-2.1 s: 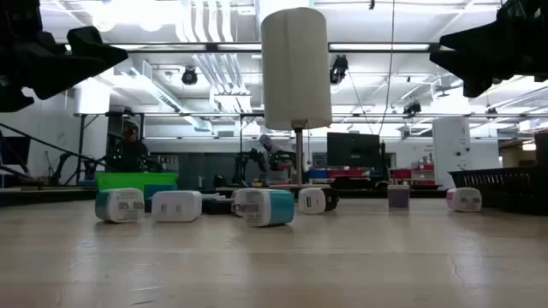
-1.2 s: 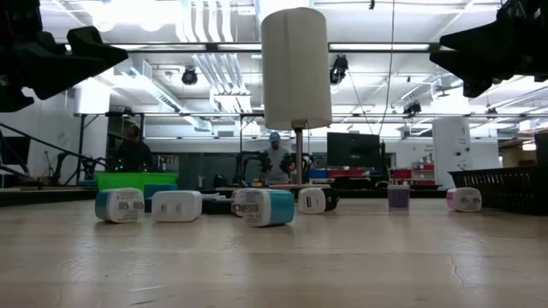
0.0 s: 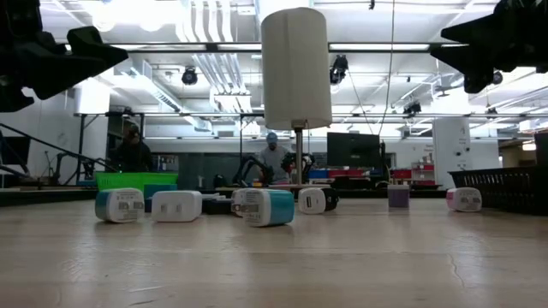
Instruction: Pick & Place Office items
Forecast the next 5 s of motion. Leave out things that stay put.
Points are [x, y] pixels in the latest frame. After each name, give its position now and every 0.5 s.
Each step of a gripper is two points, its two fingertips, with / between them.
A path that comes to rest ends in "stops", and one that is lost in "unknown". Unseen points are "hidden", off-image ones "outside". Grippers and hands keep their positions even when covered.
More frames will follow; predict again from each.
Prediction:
robot's right gripper: [440, 37]/[430, 53] [419, 23]/[415, 38] [398, 44]/[403, 55] [399, 89]/[410, 95] [399, 129]/[412, 134] [395, 159]/[406, 160] [396, 179]/[404, 177] [393, 190]/[402, 187] [392, 188]/[402, 184] [385, 196]/[396, 193] [382, 199]/[391, 197]

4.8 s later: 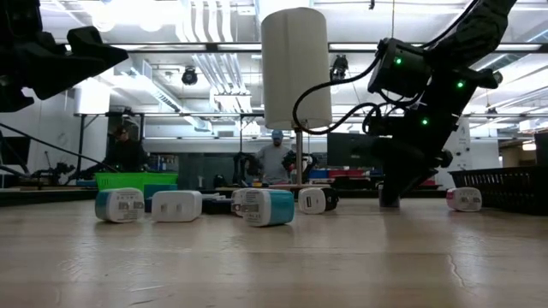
purple USB charger: [389, 196] [389, 196] [389, 196] [389, 196] [387, 184] [396, 135] [465, 123] [494, 143] [504, 161] [499, 158] [500, 174]
robot's right gripper: [384, 203]/[394, 200] [381, 198]/[391, 195] [382, 198]/[392, 195] [384, 198]/[391, 196] [381, 190]/[389, 188] [385, 131]/[394, 134] [461, 119]/[473, 119] [495, 158]/[509, 159] [492, 164]/[507, 164] [487, 156]/[498, 156] [492, 173]/[502, 171]

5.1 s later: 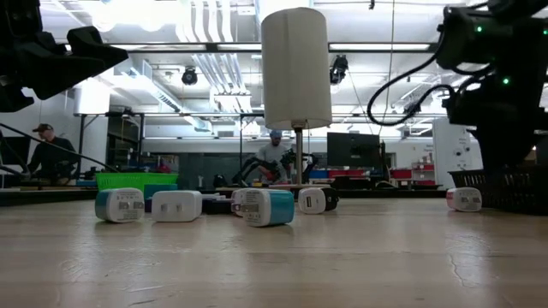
purple USB charger: [501, 178] [501, 194] hidden hidden hidden hidden hidden hidden hidden hidden hidden
robot's right gripper: [492, 179]/[503, 178] [490, 191]/[505, 189] [485, 189]/[505, 187] [470, 153]/[490, 152] [420, 102]/[443, 111] [400, 85]/[428, 92] [413, 104]/[446, 105] [427, 147]/[462, 146] [437, 171]/[475, 171] [442, 191]/[481, 192] [448, 208]/[485, 207]

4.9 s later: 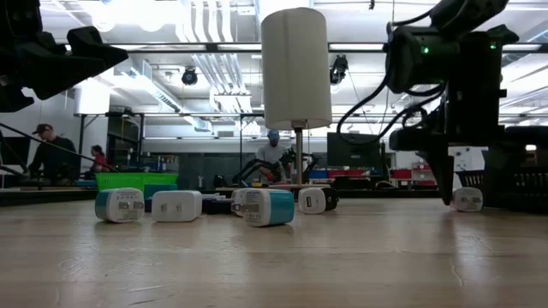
pink and white USB charger: [465, 199] [463, 196] [461, 193] [457, 177] [460, 124] [499, 114] [542, 142] hidden [537, 134] [540, 133] hidden
robot's right gripper: [448, 204]/[486, 204] [448, 207]/[481, 207] [454, 207]/[475, 207] [440, 186]/[460, 185] [445, 126]/[464, 122] [486, 118]/[507, 116] [529, 159]/outside [540, 162]/outside [522, 151]/outside [525, 143]/[539, 142] [546, 163]/outside

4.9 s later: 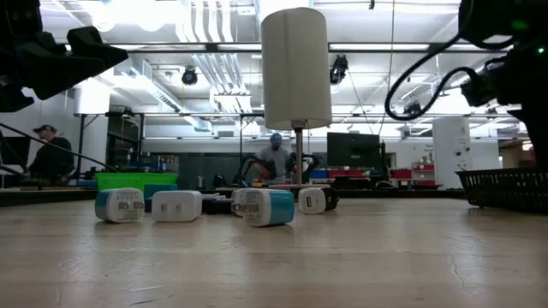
robot's right gripper: outside outside/[544, 167] outside [543, 187]/[536, 181] [539, 164]/[533, 160] [486, 98]/[493, 106] [462, 101]/[463, 110] [506, 92]/[497, 102] outside outside outside

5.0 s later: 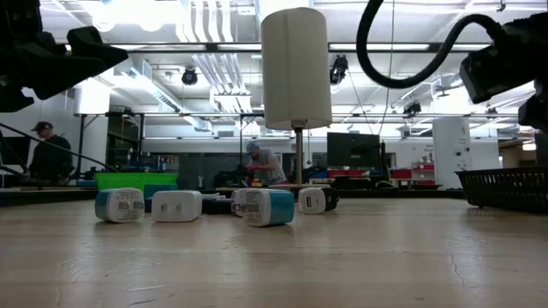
white USB charger: hidden hidden hidden [546, 183] [541, 142] [540, 137] [536, 144] [527, 156] hidden hidden hidden
robot's right gripper: outside outside outside outside outside outside/[546, 132] outside/[542, 146] [538, 153]/[529, 153] outside/[541, 176] [545, 174]/[533, 174] [525, 150]/[516, 152]

